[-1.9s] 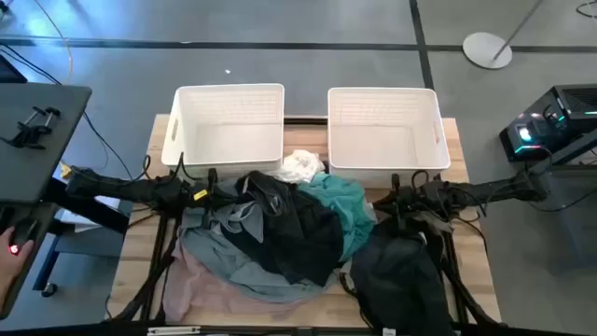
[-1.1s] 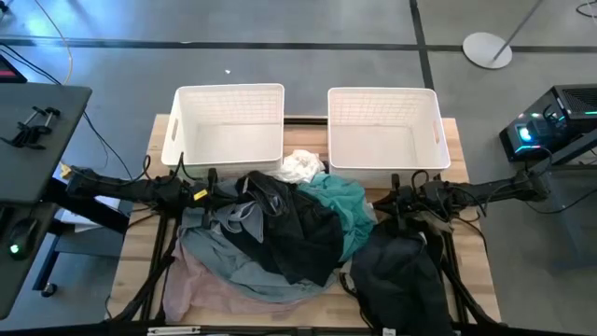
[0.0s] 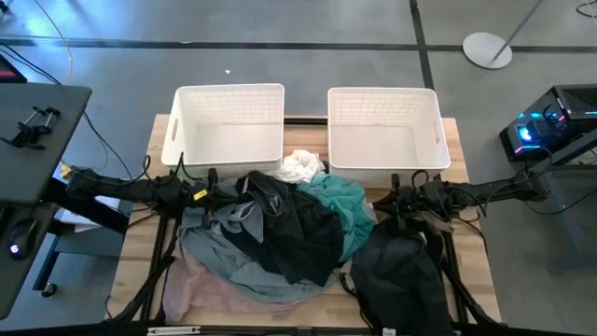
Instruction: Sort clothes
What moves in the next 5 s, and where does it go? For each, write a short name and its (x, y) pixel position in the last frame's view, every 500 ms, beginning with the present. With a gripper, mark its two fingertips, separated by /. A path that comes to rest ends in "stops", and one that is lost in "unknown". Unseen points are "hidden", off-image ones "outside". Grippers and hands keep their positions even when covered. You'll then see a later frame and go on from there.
dark navy shorts: (400, 275) (400, 275) (400, 275) (400, 275) (400, 275) (400, 275) (400, 275) (400, 275) (398, 277) (394, 280) (382, 248)
robot's right gripper: (369, 206)/(369, 206) (369, 203)/(369, 203) (376, 212)/(376, 212) (387, 206)/(387, 206) (374, 202)/(374, 202) (384, 205)/(384, 205) (358, 217)/(358, 217) (376, 265)/(380, 257) (397, 253)/(407, 239) (382, 265)/(383, 262) (359, 196)/(360, 195)

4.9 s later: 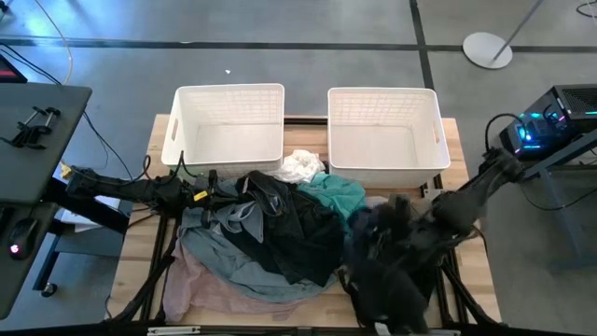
dark navy shorts: (385, 268) (371, 170) (393, 110) (365, 113) (357, 135) (364, 143) (366, 145) (367, 146) stops
robot's right gripper: (358, 221)/(359, 220) (407, 89)/(408, 89) outside (396, 43)/(397, 42) (375, 106)/(375, 105) (379, 153)/(381, 152) (382, 130)/(395, 125) (348, 144)/(350, 143) (378, 157)/(379, 157) (388, 133)/(395, 129) (382, 237)/(389, 227)

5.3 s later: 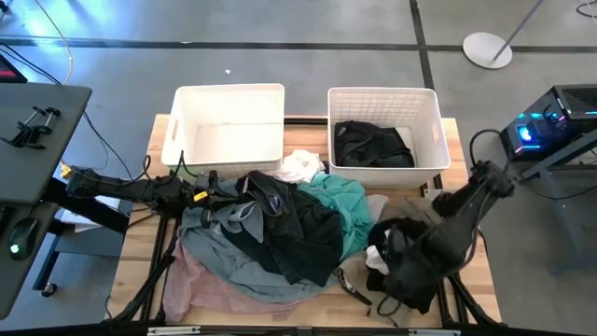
black garment: (407, 262) (405, 262) (388, 241) (362, 178) (365, 114) (387, 93) (376, 103) (369, 147) (371, 158) stops
small white cloth: (383, 254) (383, 254) (376, 255) hidden (355, 232) (362, 226) (369, 230) stops
robot's left gripper: (239, 200)/(239, 200) (239, 200)/(239, 200) (239, 199)/(239, 199) (238, 197)/(238, 197) (238, 197)/(238, 197) (226, 194)/(226, 194) (255, 203)/(255, 203) (260, 199)/(260, 199) stops
robot's right gripper: (403, 277)/(413, 266) (397, 274)/(409, 260) (367, 235)/(369, 234) (341, 135)/(341, 135) (419, 30)/(420, 29) outside outside (352, 102)/(352, 102) (373, 160)/(375, 158) (366, 130)/(378, 121) (376, 172)/(389, 161)

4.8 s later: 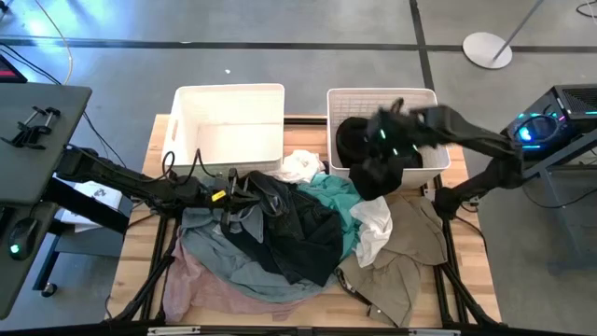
black garment: (371, 156) (371, 155) (370, 150) (368, 143) (367, 143) stops
small white cloth: (371, 231) (371, 231) (371, 231) (371, 231) (371, 231) (371, 231) (363, 231) (343, 234) (323, 236) (320, 238) (316, 240)
robot's left gripper: (261, 201)/(261, 201) (261, 201)/(261, 201) (261, 201)/(261, 201) (261, 201)/(261, 201) (261, 201)/(261, 201) (261, 201)/(261, 201) (261, 201)/(261, 201) (254, 200)/(254, 200) (253, 212)/(253, 212) (291, 218)/(290, 236) (320, 215)/(319, 237)
robot's right gripper: (367, 164)/(377, 151) (382, 175)/(393, 167) (383, 160)/(384, 159) (377, 128)/(377, 128) (372, 144)/(376, 141) (380, 127)/(388, 122) (373, 220)/(381, 209) (361, 256)/(362, 252) (325, 222)/(325, 221) (307, 212)/(307, 212) (304, 223)/(304, 222)

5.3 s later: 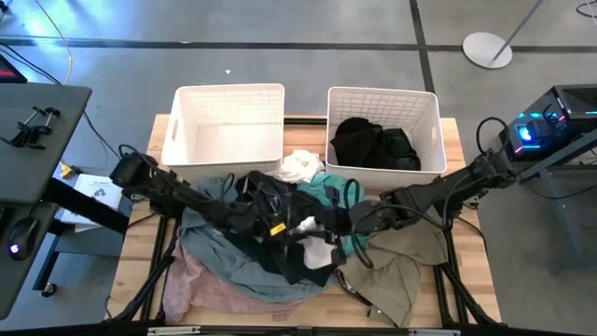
small white cloth: (314, 242) (283, 205) (241, 151) (238, 135) (248, 142) (250, 146) (252, 150) stops
khaki shorts: (394, 259) (394, 259) (394, 259) (394, 259) (394, 259) (394, 259) (394, 259) (394, 259) (388, 265) (370, 259) (339, 250)
robot's left gripper: (319, 230)/(319, 234) (269, 188)/(269, 188) (205, 100)/(205, 100) (236, 126)/(241, 130) (236, 116)/(244, 129) (228, 122)/(234, 133) (220, 116)/(230, 130) (229, 154)/(235, 166) (245, 177)/(250, 189) (256, 186)/(259, 199) (293, 211)/(292, 226)
robot's right gripper: (304, 232)/(303, 226) (326, 242)/(326, 223) (337, 252)/(340, 233) (336, 260)/(338, 242) (336, 259)/(338, 241) (334, 257)/(336, 239) (333, 256)/(336, 238) (370, 258)/(378, 244) (381, 267)/(385, 260) (346, 241)/(346, 241) (318, 223)/(318, 223)

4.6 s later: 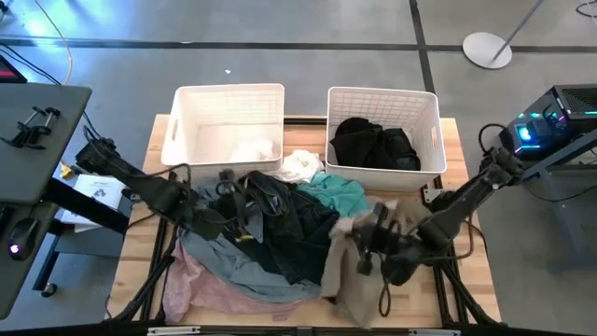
khaki shorts: (366, 257) (332, 248) (331, 253) (318, 241) (302, 224) (230, 118) (213, 106) (225, 128) (229, 134) (231, 136) (236, 136)
robot's left gripper: (266, 193)/(268, 207) (297, 212)/(296, 228) (314, 224)/(308, 248) (315, 240)/(314, 245) (278, 197)/(278, 197) (176, 74)/(176, 74) (229, 105)/(229, 105) (257, 126)/(257, 127) (238, 118)/(245, 126) (203, 105)/(209, 110) (228, 146)/(228, 146)
robot's right gripper: (341, 227)/(341, 227) (314, 225)/(314, 224) (302, 237)/(302, 237) (299, 233)/(299, 228) (326, 246)/(330, 226) (342, 247)/(349, 227) (342, 246)/(349, 226) stops

